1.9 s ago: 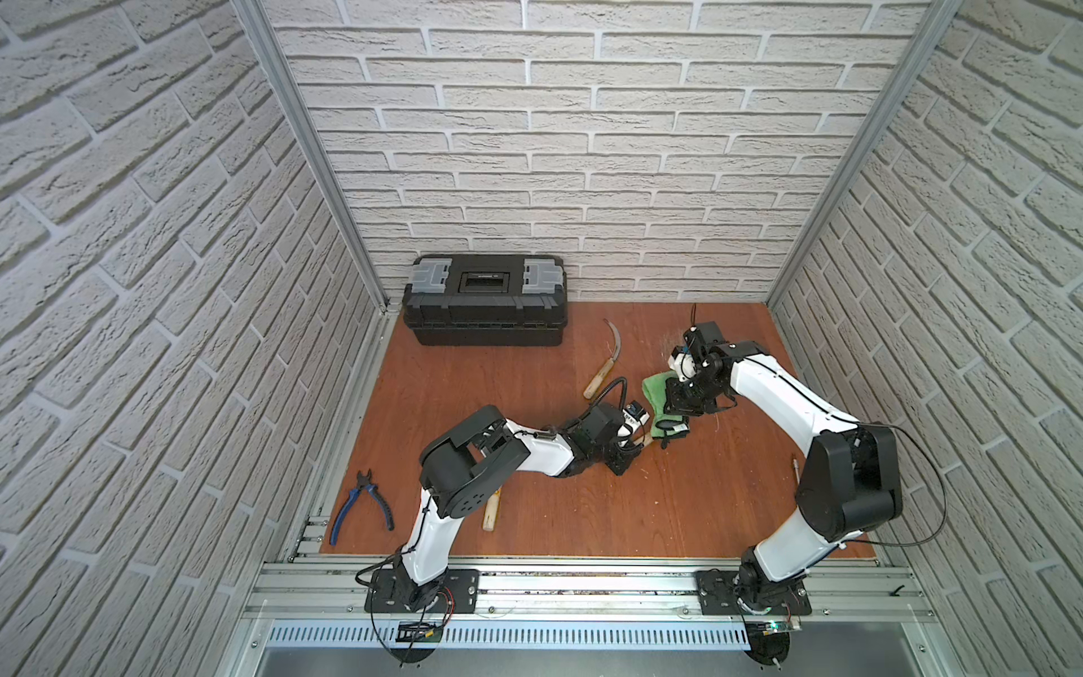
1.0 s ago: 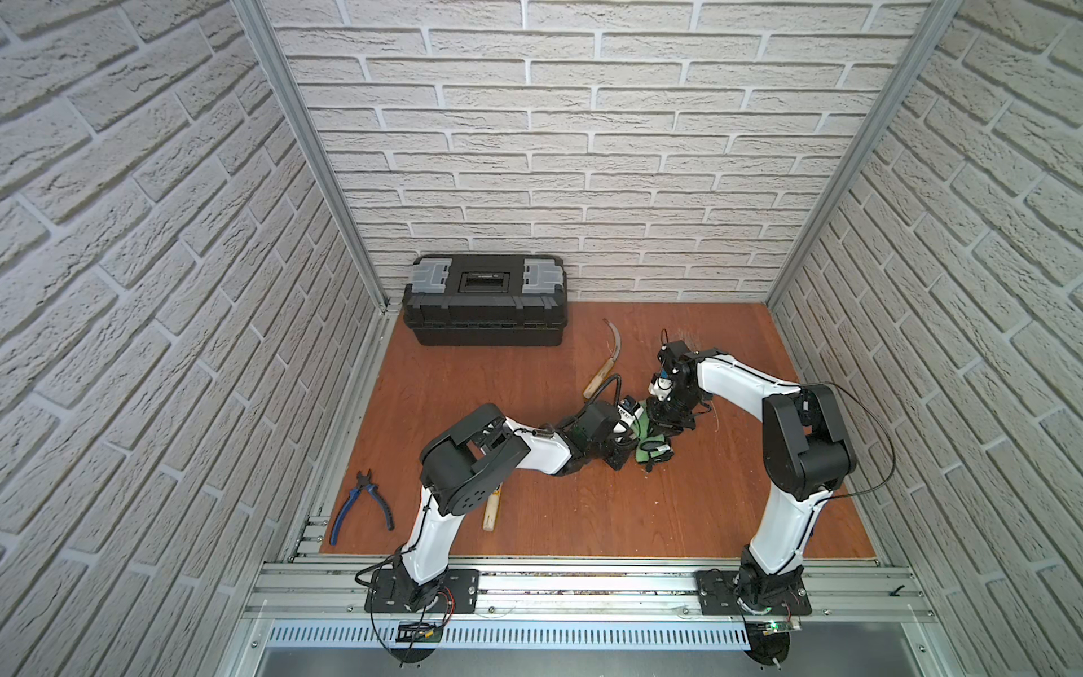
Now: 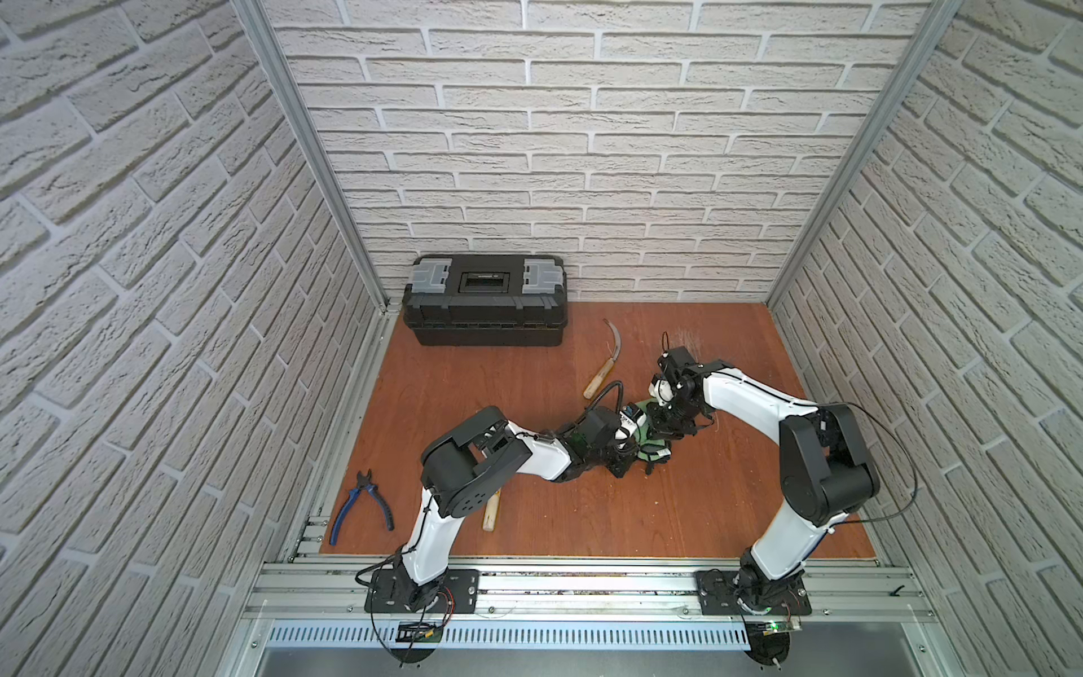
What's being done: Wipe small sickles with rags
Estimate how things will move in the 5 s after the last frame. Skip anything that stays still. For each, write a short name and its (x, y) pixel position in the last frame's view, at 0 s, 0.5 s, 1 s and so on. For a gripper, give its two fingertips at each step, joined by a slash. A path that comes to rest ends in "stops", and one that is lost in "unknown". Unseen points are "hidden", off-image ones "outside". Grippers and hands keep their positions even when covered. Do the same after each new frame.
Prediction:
green rag: (652, 433) (648, 428) (664, 410) (651, 421) (655, 420) (661, 406) (679, 395) (692, 393) (689, 391) (684, 369) (673, 375)
robot's left gripper: (635, 450)/(642, 456) (633, 447)/(640, 453) (627, 449)/(634, 455) (626, 450)/(633, 456) (615, 452)/(622, 458) (611, 455)/(623, 466) (636, 426)/(648, 438) (634, 427)/(647, 439) (631, 434)/(643, 446) stops
robot's right gripper: (649, 438)/(655, 438) (650, 431)/(656, 432) (670, 411)/(676, 412) (650, 435)/(656, 435) (654, 424)/(660, 425) (661, 414)/(667, 415) (680, 400)/(686, 401) (693, 400)/(699, 401) (689, 397)/(694, 399) (685, 375)/(690, 377) (675, 375)/(681, 376)

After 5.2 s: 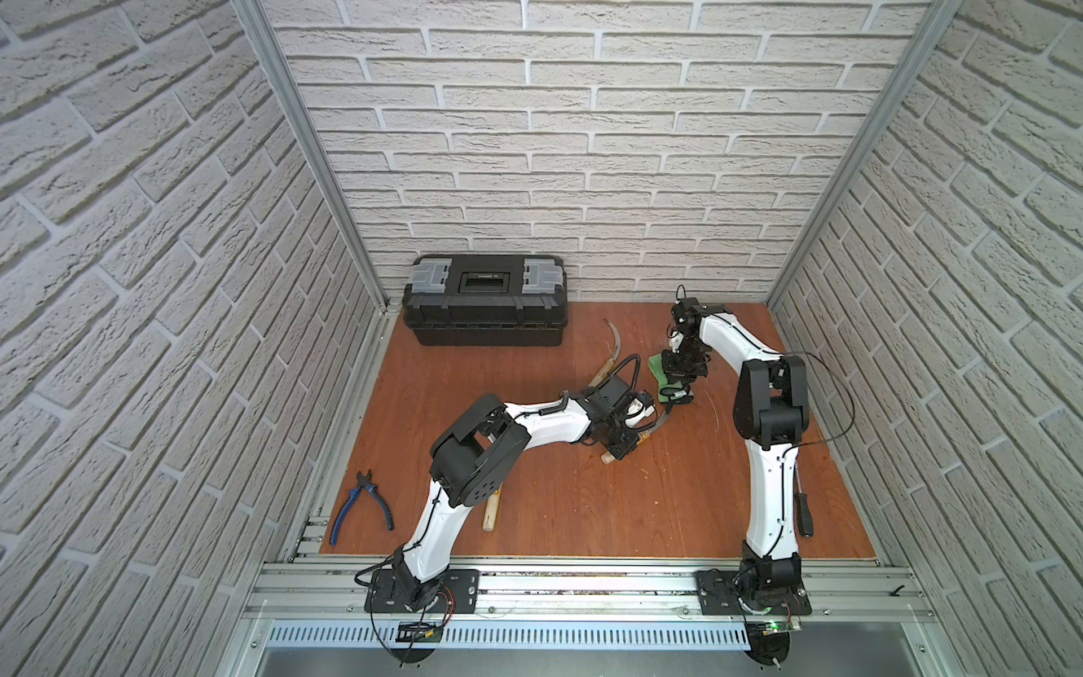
green rag: (668, 377) (668, 397) (667, 421) (669, 394) (670, 387) (670, 411) (670, 431) (671, 437) (671, 443) (677, 443) (690, 435)
robot's right gripper: (672, 384)/(678, 385) (672, 403)/(679, 403) (663, 429)/(669, 430) (676, 377)/(682, 377) (671, 386)/(677, 385) (670, 424)/(677, 424) (671, 417)/(677, 417) (669, 390)/(675, 390) (667, 435)/(673, 434) (680, 438)/(686, 438) (692, 441)/(698, 443)

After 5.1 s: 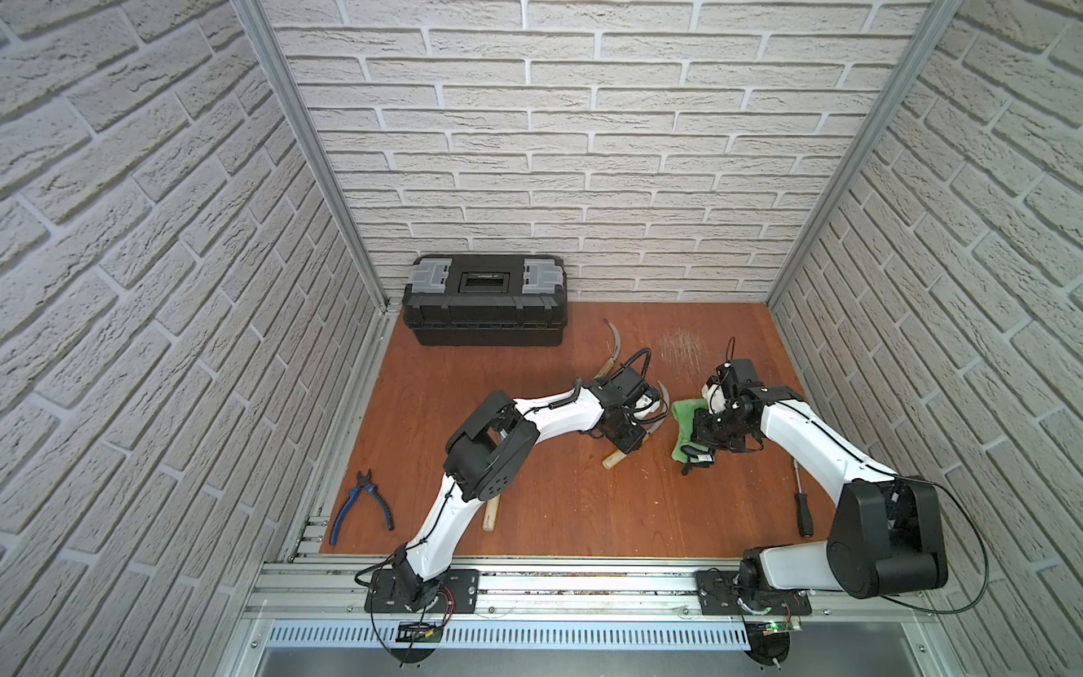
green rag: (692, 433) (694, 435) (694, 424) (684, 397) (670, 369) (654, 378) (649, 385) (656, 362) (644, 361) (645, 377) (650, 393)
small sickle with wooden handle: (643, 432) (644, 428) (641, 417) (643, 371) (650, 364) (642, 358) (636, 351) stops
robot's left gripper: (629, 438)/(640, 448) (636, 441)/(642, 447) (631, 426)/(638, 430) (645, 383)/(650, 381) (651, 377)/(655, 375) (644, 369)/(647, 366) (639, 358)/(642, 355) (636, 359)/(638, 356) stops
robot's right gripper: (692, 439)/(699, 441) (695, 444)/(701, 446) (693, 435)/(699, 437) (682, 403)/(688, 404) (667, 375)/(673, 376) (650, 381)/(656, 380) (640, 414)/(646, 413) (653, 367)/(660, 367) (641, 364)/(646, 364) (625, 403)/(631, 403) (649, 400)/(654, 400)

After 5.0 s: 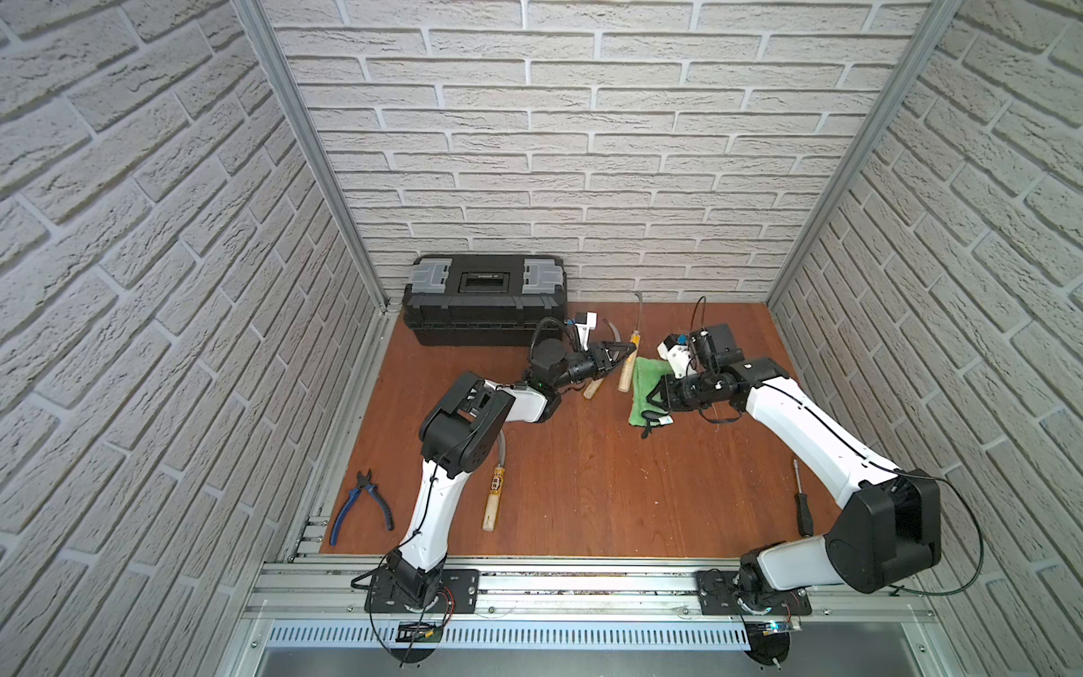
green rag: (650, 393) (646, 361) (638, 396) (649, 417) (661, 439) (664, 443) (667, 450) (666, 452) (664, 455) stops
robot's left gripper: (634, 351)/(636, 348) (633, 352)/(635, 349) (632, 345)/(634, 342) (625, 359)/(627, 356) (622, 365)/(624, 362) stops
robot's right gripper: (649, 400)/(654, 400) (641, 360)/(647, 361) (634, 405)/(639, 404) (658, 424)/(664, 424) (660, 446)/(669, 447) (667, 437)/(689, 437) (659, 437)/(695, 438) (658, 430)/(697, 432) (653, 427)/(692, 430) (656, 420)/(695, 422) (652, 404)/(666, 406)

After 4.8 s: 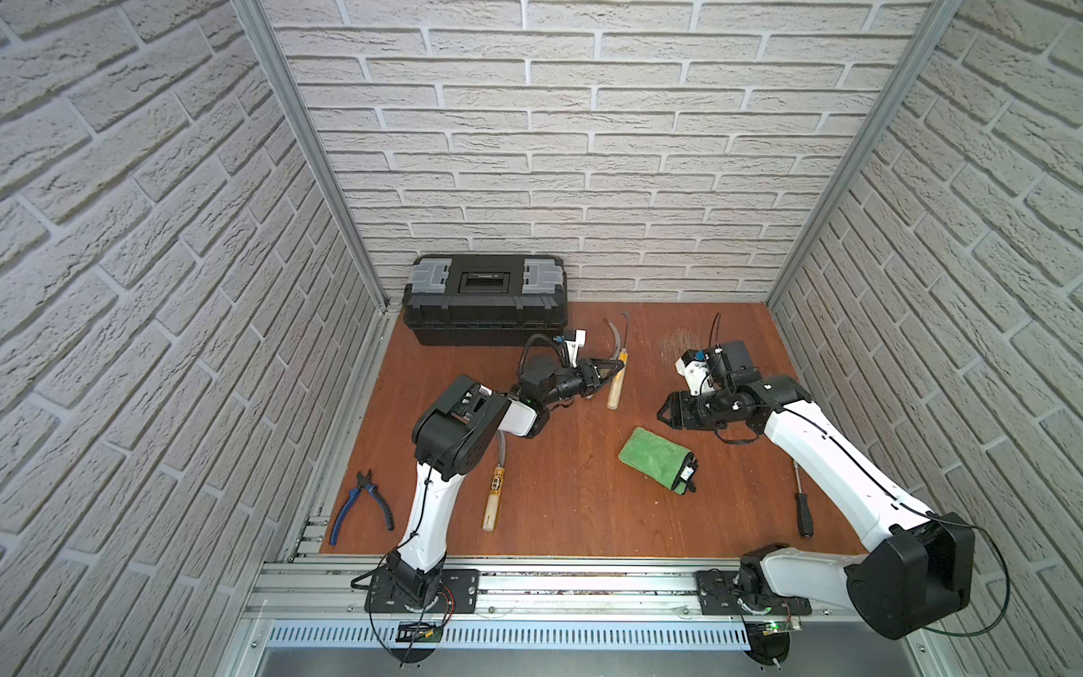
robot's left gripper: (622, 369)/(624, 366) (625, 374)/(627, 372) (625, 375)/(628, 372) (626, 376)/(628, 373) (636, 385)/(640, 381) (640, 386)/(642, 384) (632, 385)/(635, 383) (615, 390)/(617, 387) stops
robot's right gripper: (658, 416)/(678, 418) (633, 379)/(647, 383) (620, 358)/(635, 363) (619, 360)/(626, 362) (625, 358)/(632, 361) (626, 355)/(633, 359) (626, 351)/(644, 356) (654, 417)/(680, 416) (657, 453)/(694, 461) (645, 436)/(683, 440) (653, 439)/(691, 432)

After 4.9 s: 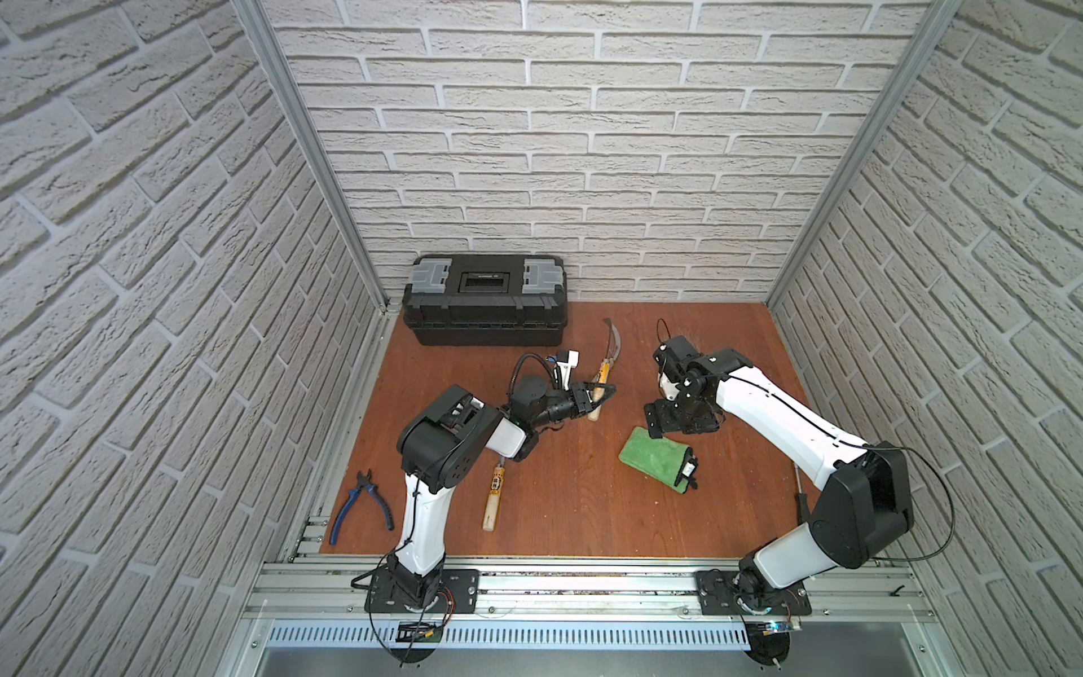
green rag: (658, 460) (658, 460) (660, 460) (662, 460) (652, 432) (653, 384) (654, 364) (650, 355) (645, 348) (638, 361) (653, 371)
small sickle with wooden handle: (602, 371) (599, 372) (596, 372) (589, 372) (602, 379) (622, 389) (630, 393) (632, 390) (631, 384) stops
robot's left gripper: (612, 391)/(615, 389) (609, 392)/(612, 390) (604, 394)/(607, 391) (598, 392)/(601, 390) (607, 395)/(609, 393) (629, 414)/(631, 412) (638, 416)/(641, 414) (639, 415)/(642, 413) (643, 408)/(645, 407) (633, 395)/(635, 394) (630, 402)/(632, 400)
robot's right gripper: (651, 435)/(690, 430) (647, 463)/(680, 448) (641, 471)/(672, 455) (654, 464)/(665, 459) (645, 444)/(650, 443) (648, 380)/(654, 381) (650, 364)/(655, 365) (645, 353)/(650, 354) (641, 343)/(647, 343) (632, 363)/(638, 362) (651, 370)/(657, 368)

